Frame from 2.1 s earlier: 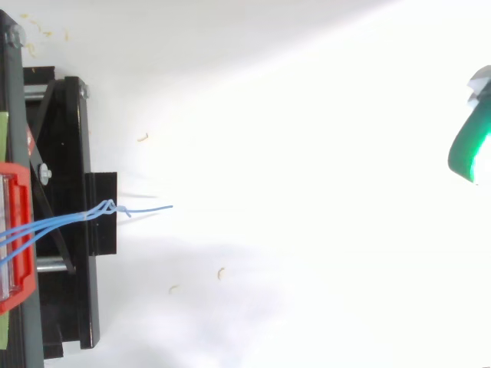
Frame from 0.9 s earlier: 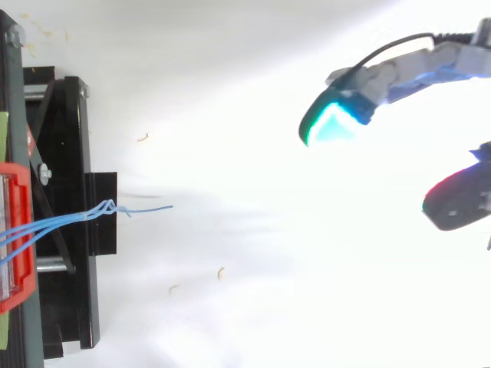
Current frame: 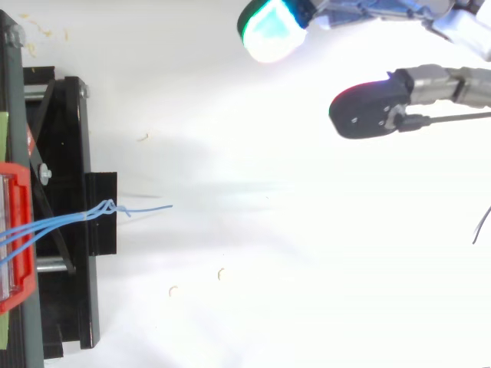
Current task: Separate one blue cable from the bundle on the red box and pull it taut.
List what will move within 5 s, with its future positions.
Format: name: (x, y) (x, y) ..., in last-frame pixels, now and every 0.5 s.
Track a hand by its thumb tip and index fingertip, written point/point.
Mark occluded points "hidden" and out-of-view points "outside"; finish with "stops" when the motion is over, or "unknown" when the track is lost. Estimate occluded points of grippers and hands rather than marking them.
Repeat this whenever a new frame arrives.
blue cable: (83, 217) (83, 217) (83, 217) (83, 217) (83, 217) (83, 217) (82, 220) (82, 228) (83, 231) (84, 233) (92, 231)
blue cable with yellow band: (71, 216) (71, 216) (71, 216) (71, 216) (71, 216) (71, 216) (72, 219) (75, 225) (77, 227) (79, 229) (88, 227)
blue cable: (83, 219) (83, 219) (83, 219) (83, 219) (83, 219) (83, 219) (83, 222) (84, 230) (89, 234) (94, 236) (107, 233)
robot hand: (331, 106)/(265, 54) (302, 156)/(232, 86) (249, 175)/(188, 117) (195, 195)/(144, 148) (153, 212)/(105, 170) (141, 232)/(88, 186) (128, 245)/(82, 206) (105, 261)/(81, 235) (103, 273)/(89, 251) (106, 283)/(98, 264) (102, 273)/(98, 267)

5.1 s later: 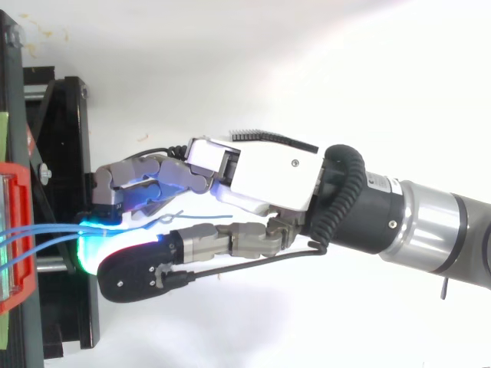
blue cable: (94, 230) (92, 219) (98, 199) (103, 179) (107, 164) (106, 170) (105, 167) (107, 168) (110, 173) (112, 173) (113, 167)
blue cable with yellow band: (91, 227) (88, 217) (94, 198) (99, 178) (104, 164) (104, 169) (104, 165) (107, 166) (108, 170) (110, 170) (111, 165)
blue cable: (110, 232) (104, 220) (107, 199) (110, 178) (112, 163) (114, 168) (112, 166) (116, 166) (119, 171) (125, 173) (126, 168)
robot hand: (101, 270)/(97, 267) (82, 259)/(81, 262) (94, 232)/(97, 225) (106, 204)/(114, 188) (114, 185)/(125, 161) (110, 199)/(120, 173) (100, 195)/(110, 178) (96, 196)/(112, 182) (84, 214)/(103, 196) (84, 198)/(106, 201) (73, 189)/(99, 194)

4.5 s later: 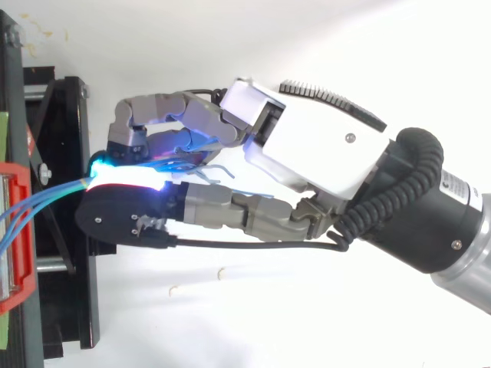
blue cable: (112, 173) (113, 167) (113, 173) (113, 179) (112, 180) (102, 188) (100, 187) (99, 176) (102, 167) (97, 156) (95, 133)
blue cable with yellow band: (110, 170) (111, 165) (111, 170) (112, 175) (111, 175) (100, 185) (98, 182) (96, 172) (98, 164) (95, 153) (93, 130)
blue cable: (125, 173) (126, 168) (123, 176) (118, 184) (110, 185) (97, 194) (97, 192) (97, 182) (100, 173) (96, 163) (93, 140)
robot hand: (84, 198)/(106, 201) (73, 189)/(99, 194) (70, 201)/(98, 199) (69, 213)/(98, 205) (63, 217)/(94, 208) (51, 238)/(80, 220) (69, 217)/(92, 210) (85, 192)/(103, 195) (77, 193)/(98, 191) (63, 175)/(87, 182) (62, 152)/(87, 148)

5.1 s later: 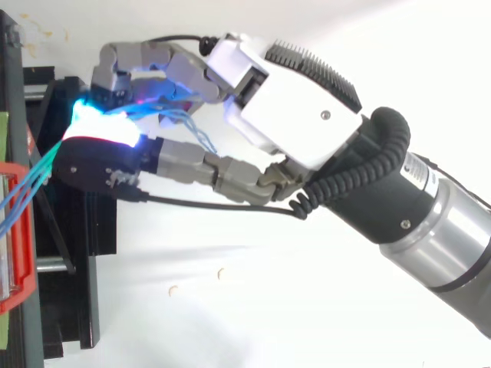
blue cable: (94, 128) (101, 123) (106, 128) (113, 136) (119, 129) (116, 128) (115, 134) (115, 137) (113, 129) (112, 132) (115, 136)
blue cable with yellow band: (91, 125) (98, 119) (103, 125) (110, 134) (114, 131) (112, 129) (113, 135) (114, 137) (113, 125) (112, 130) (117, 136)
blue cable: (92, 136) (102, 138) (112, 186) (92, 237) (75, 241) (96, 229) (97, 227) (92, 229) (86, 236) (91, 232) (90, 232)
robot hand: (61, 147)/(87, 141) (80, 165)/(103, 139) (97, 128)/(121, 146) (102, 120)/(129, 147) (105, 165)/(130, 146) (102, 117)/(129, 151) (94, 122)/(124, 146) (90, 151)/(118, 145) (97, 181)/(118, 157) (89, 128)/(118, 149) (87, 139)/(117, 146)

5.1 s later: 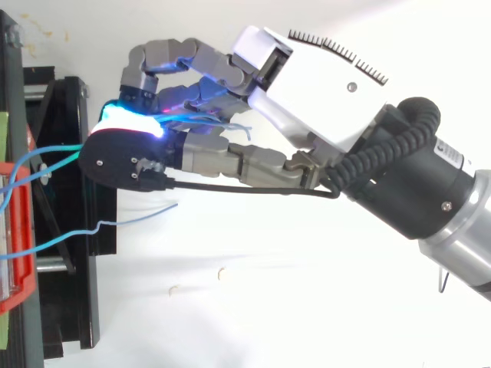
blue cable: (115, 136) (127, 136) (127, 140) (128, 145) (134, 135) (126, 141) (126, 143) (126, 142) (126, 143) (128, 147) (129, 151)
blue cable with yellow band: (118, 136) (127, 133) (128, 138) (129, 143) (121, 140) (126, 145) (132, 150) stops
robot hand: (87, 141)/(117, 146) (116, 173)/(141, 150) (114, 174)/(141, 148) (113, 174)/(141, 147) (112, 171)/(141, 148) (104, 135)/(141, 146) (106, 141)/(141, 146) (105, 144)/(141, 146) (105, 144)/(142, 145) (108, 141)/(144, 145) (112, 138)/(146, 144)

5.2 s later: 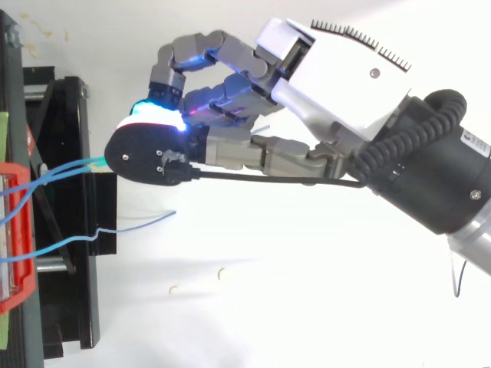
blue cable: (129, 151) (135, 182) (136, 187) (136, 189) (136, 190) (134, 187) (134, 181) (134, 175) (134, 173) stops
blue cable with yellow band: (133, 155) (139, 183) (141, 187) (143, 189) (144, 192) (134, 188) (128, 188) (129, 189) (128, 191) (127, 194) (68, 195)
robot hand: (113, 136)/(147, 144) (132, 163)/(161, 175) (136, 169)/(164, 180) (137, 175)/(165, 180) (137, 179)/(165, 180) (137, 182)/(165, 180) (138, 191)/(165, 180) (139, 192)/(166, 180) (139, 184)/(167, 179) (138, 175)/(167, 178) (137, 169)/(167, 178)

